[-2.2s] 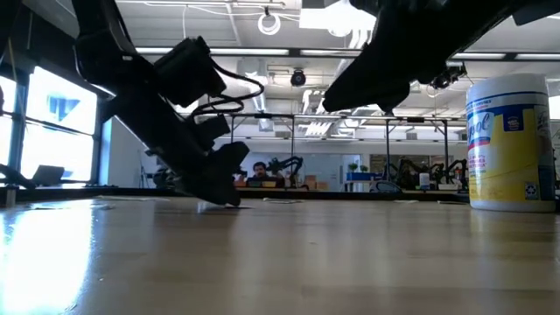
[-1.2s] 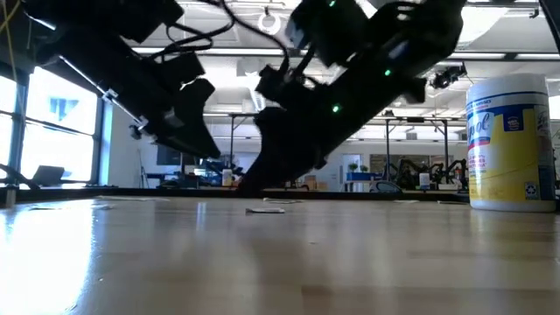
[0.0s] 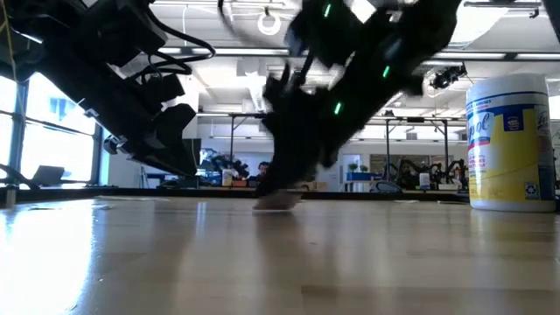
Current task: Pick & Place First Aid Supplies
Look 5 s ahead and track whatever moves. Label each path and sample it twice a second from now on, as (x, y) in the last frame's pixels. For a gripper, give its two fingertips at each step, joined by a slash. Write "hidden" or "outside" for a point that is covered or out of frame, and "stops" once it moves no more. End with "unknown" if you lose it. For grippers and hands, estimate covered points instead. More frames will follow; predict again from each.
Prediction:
small wrapped bandage: (277, 201) (367, 102) hidden hidden hidden hidden hidden hidden hidden hidden hidden
small wrapped bandage: hidden (281, 201) (281, 201) (281, 201) (281, 201) (281, 201) (281, 201) (281, 201) (281, 201) (280, 201) (269, 204)
robot's left gripper: (184, 171)/(195, 171) (182, 172)/(192, 173) (181, 173)/(191, 174) (185, 170)/(196, 171) (185, 172)/(196, 172) (185, 173)/(195, 173) (185, 177)/(194, 177) (191, 175)/(198, 175) (189, 175)/(196, 175) (184, 178)/(192, 179) (183, 181)/(190, 182)
robot's right gripper: (256, 196)/(256, 196) (335, 83)/(335, 83) outside outside outside outside outside (335, 94)/(335, 100) (270, 172)/(277, 170) (276, 201)/(282, 200) (266, 212)/(272, 211)

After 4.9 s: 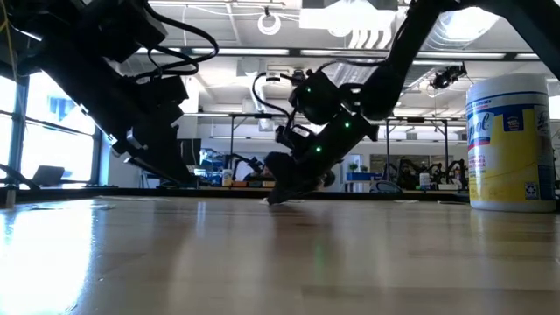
small wrapped bandage: (275, 202) (245, 212) (261, 216) (260, 216) (297, 189) (391, 85) hidden hidden hidden hidden hidden
robot's left gripper: (183, 180)/(190, 181) (184, 179)/(190, 179) (183, 181)/(190, 181) (184, 180)/(191, 179) (198, 172)/(205, 169) (198, 172)/(205, 169) (199, 171)/(205, 168) (204, 167)/(211, 163) stops
robot's right gripper: (270, 208)/(277, 207) (258, 229)/(263, 226) (260, 197)/(264, 196) (282, 243)/(283, 238) (303, 216)/(303, 216) (478, 63)/(478, 63) outside outside outside outside (371, 68)/(373, 69)

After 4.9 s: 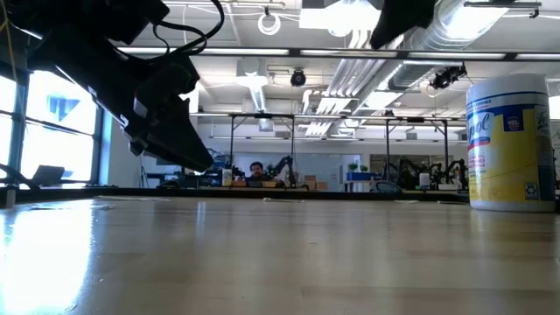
robot's left gripper: (204, 168)/(210, 163) (200, 172)/(205, 168) (201, 170)/(207, 167) (195, 175)/(200, 173) (205, 165)/(211, 162) (205, 166)/(211, 163) (205, 167)/(210, 164) (205, 167)/(210, 164) (204, 168)/(209, 165) (204, 168)/(209, 165) (201, 128)/(205, 122)
robot's right gripper: (375, 41)/(376, 44) (378, 150)/(382, 150) (392, 192)/(396, 191) (388, 199)/(396, 196) (391, 198)/(395, 197) (395, 200)/(400, 199) (395, 201)/(400, 199) (380, 194)/(387, 193) (388, 199)/(395, 198) (390, 203)/(396, 203) (387, 203)/(387, 203)

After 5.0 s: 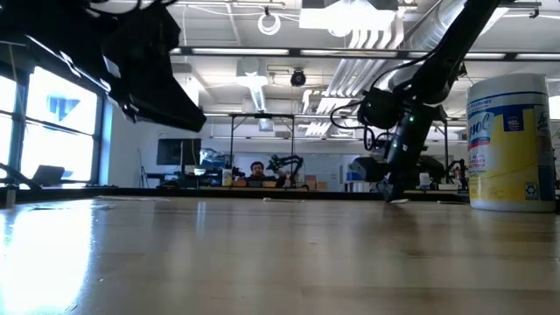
large tan wrapped bandage: (398, 201) (342, 183) (326, 154) (322, 141) (318, 128) (309, 97) (298, 101) hidden hidden hidden hidden
robot's left gripper: (201, 128)/(205, 122) (191, 115)/(192, 113) (244, 95)/(246, 94) (295, 118)/(297, 113) (298, 108)/(298, 107) (303, 110)/(305, 107) (303, 109)/(303, 108) (173, 84)/(173, 84) outside outside outside
robot's right gripper: (387, 203)/(387, 203) (348, 167)/(348, 167) (341, 124)/(341, 124) (332, 84)/(332, 84) (343, 90)/(343, 90) (333, 58)/(333, 58) (324, 65)/(324, 65) outside/(317, 4) (323, 30)/(316, 50) (317, 44)/(313, 61) (315, 48)/(312, 65)

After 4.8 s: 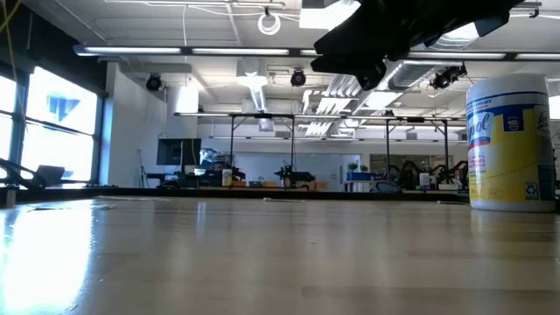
long white wrapped bandage: (72, 207) (72, 207) (72, 207) (72, 207) (72, 207) (72, 207) (76, 207) (86, 208) (96, 211) (106, 213) (106, 213)
robot's left gripper: outside outside outside outside (122, 138)/(125, 141) (118, 186)/(133, 191) (110, 201)/(128, 206) (116, 205)/(118, 206) (138, 172)/(138, 172) (110, 52)/(110, 52) (104, 165)/(106, 166)
robot's right gripper: (315, 48)/(311, 64) (317, 46)/(313, 64) (326, 36)/(320, 58) (326, 35)/(320, 59) (351, 8)/(337, 39) outside/(374, 17) (372, 16)/(356, 47) (377, 31)/(361, 60) (380, 32)/(364, 61) (371, 38)/(357, 63) (377, 32)/(363, 60)

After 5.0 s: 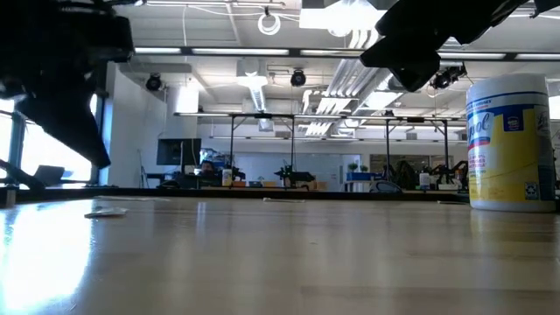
long white wrapped bandage: (106, 213) (106, 213) (108, 213) (112, 207) (79, 141) (10, 31) hidden hidden hidden hidden hidden
robot's left gripper: (104, 159)/(106, 160) (113, 196)/(115, 200) (116, 206)/(115, 211) (108, 226)/(108, 226) (123, 139)/(123, 139) outside outside outside (27, 66)/(19, 52) (148, 143)/(161, 142) (148, 184)/(163, 187)
robot's right gripper: (377, 32)/(363, 60) (373, 32)/(360, 60) (374, 32)/(361, 60) (375, 30)/(362, 59) (375, 29)/(362, 59) (375, 29)/(363, 59) (368, 25)/(356, 53) (363, 17)/(351, 47) (361, 19)/(349, 48) outside/(350, 20) outside

